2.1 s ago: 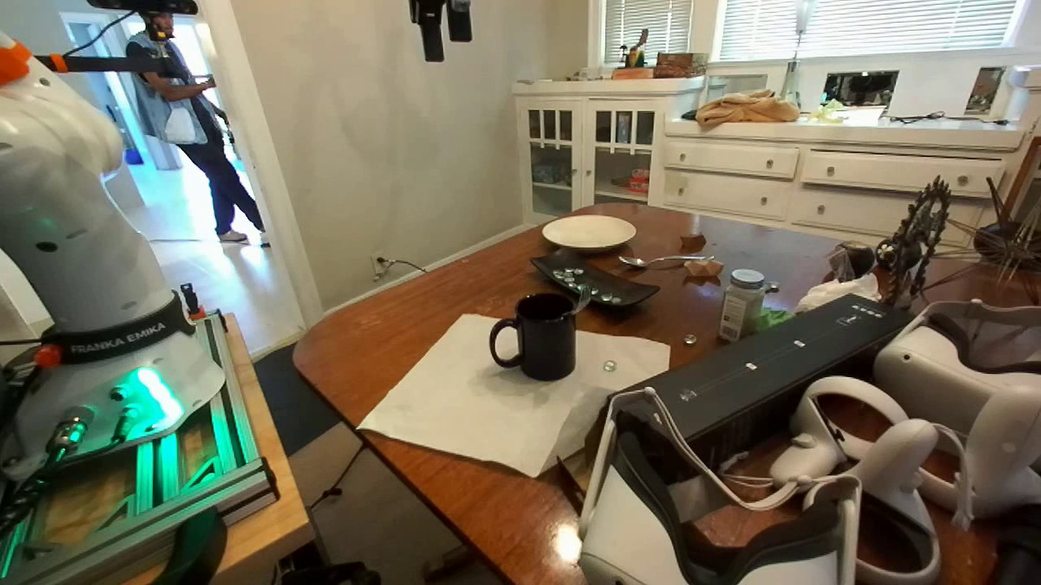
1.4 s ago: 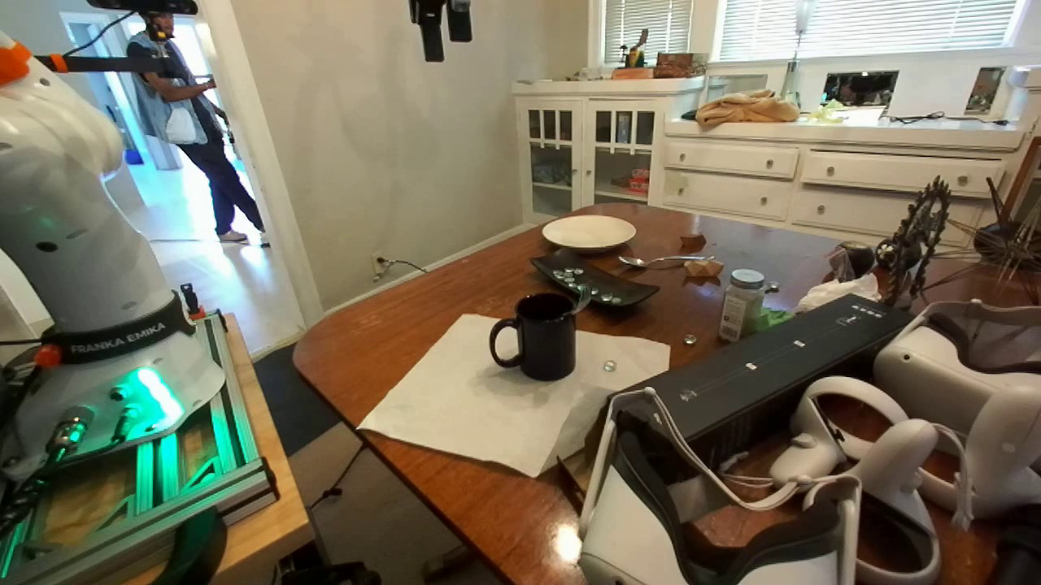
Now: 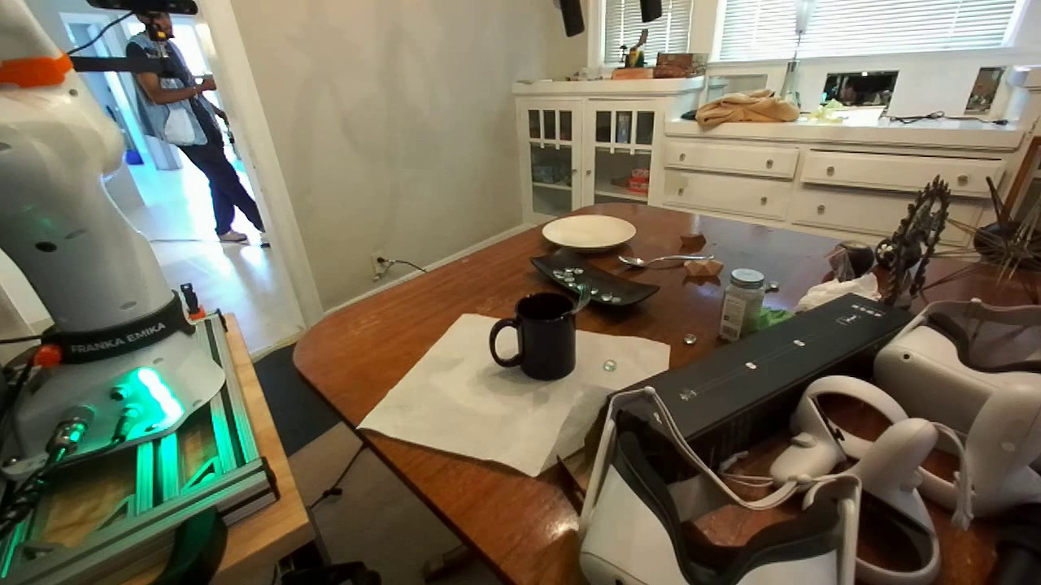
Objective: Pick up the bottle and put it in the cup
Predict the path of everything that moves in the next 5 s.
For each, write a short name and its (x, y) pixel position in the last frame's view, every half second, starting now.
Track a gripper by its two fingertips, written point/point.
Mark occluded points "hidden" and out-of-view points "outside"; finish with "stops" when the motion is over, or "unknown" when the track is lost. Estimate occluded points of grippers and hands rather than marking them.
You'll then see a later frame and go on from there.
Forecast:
gripper: (650, 21)/(578, 36) (679, 31)/(605, 44) (708, 51)/(635, 60) (768, 118)/(697, 114) (787, 193)/(720, 180) (790, 211)/(724, 196) (794, 239)/(723, 230) (775, 271)/(706, 262) (771, 284)/(705, 273) (770, 288)/(709, 274) (772, 302)/(714, 285)

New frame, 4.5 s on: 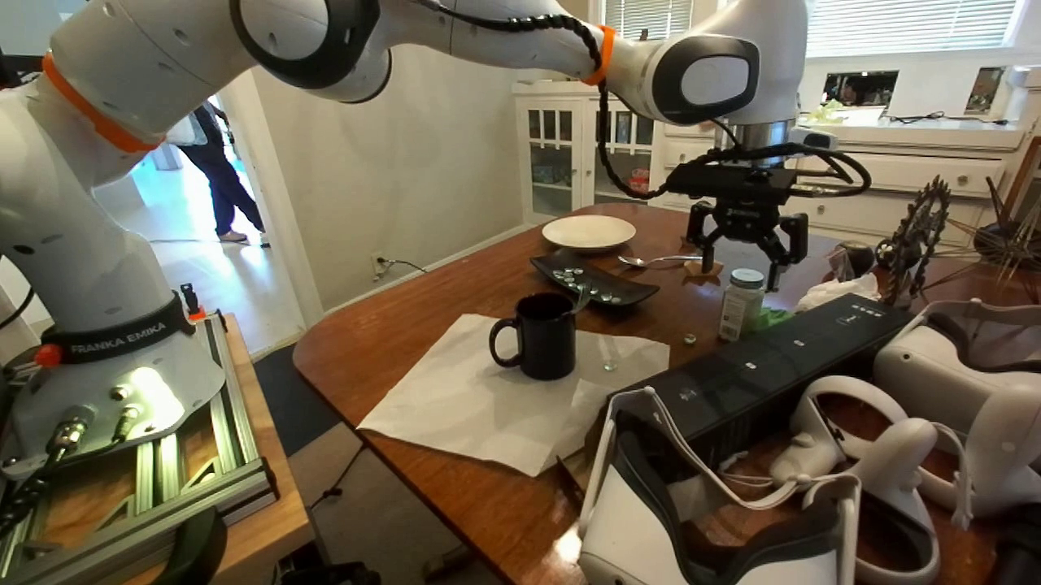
small bottle with blue-grey cap: (742, 305) (742, 305) (740, 305) (739, 304) (727, 288) (712, 269) (700, 255) (686, 252) (644, 252) (612, 254) (588, 256)
gripper: (770, 288)/(709, 275) (772, 302)/(714, 286) (775, 306)/(719, 289) (758, 311)/(725, 300) (756, 311)/(727, 301) (737, 275)/(706, 265) (719, 253)/(687, 244) (709, 252)/(678, 246) (658, 250)/(630, 248) (617, 256)/(591, 254) (603, 254)/(577, 252)

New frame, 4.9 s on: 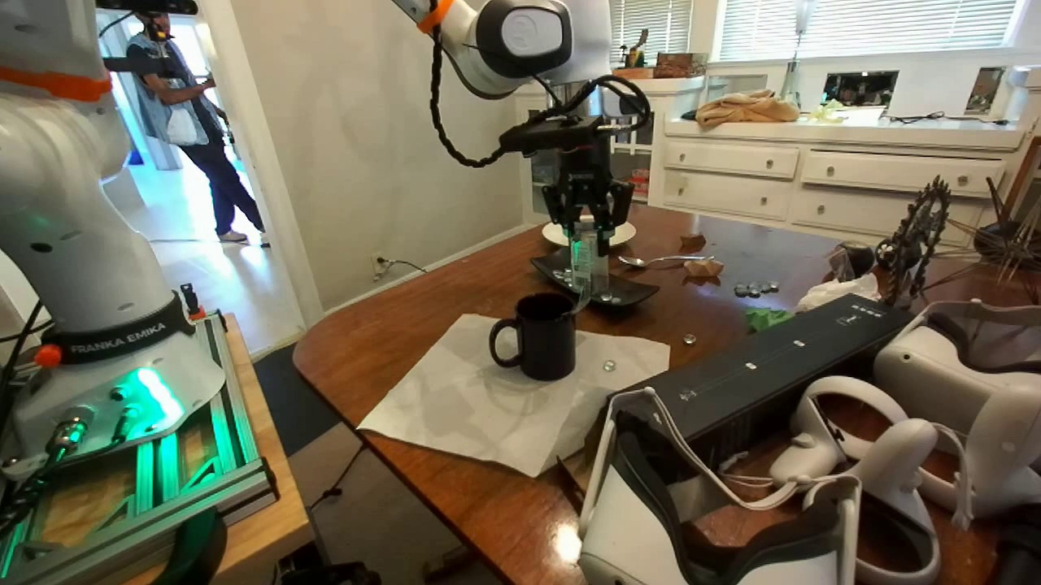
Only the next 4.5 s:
small bottle with blue-grey cap: (589, 257) (561, 256) (528, 262) (530, 266) (532, 270) (535, 288) (538, 307) (541, 325) (543, 330) (548, 341)
gripper: (602, 255)/(577, 253) (579, 246)/(554, 247) (531, 248)/(510, 252) (542, 240)/(522, 246) (542, 265)/(524, 264) (541, 283)/(524, 277) (542, 304)/(526, 292) (546, 322)/(530, 306) (553, 320)/(530, 301) (562, 262)/(552, 258)

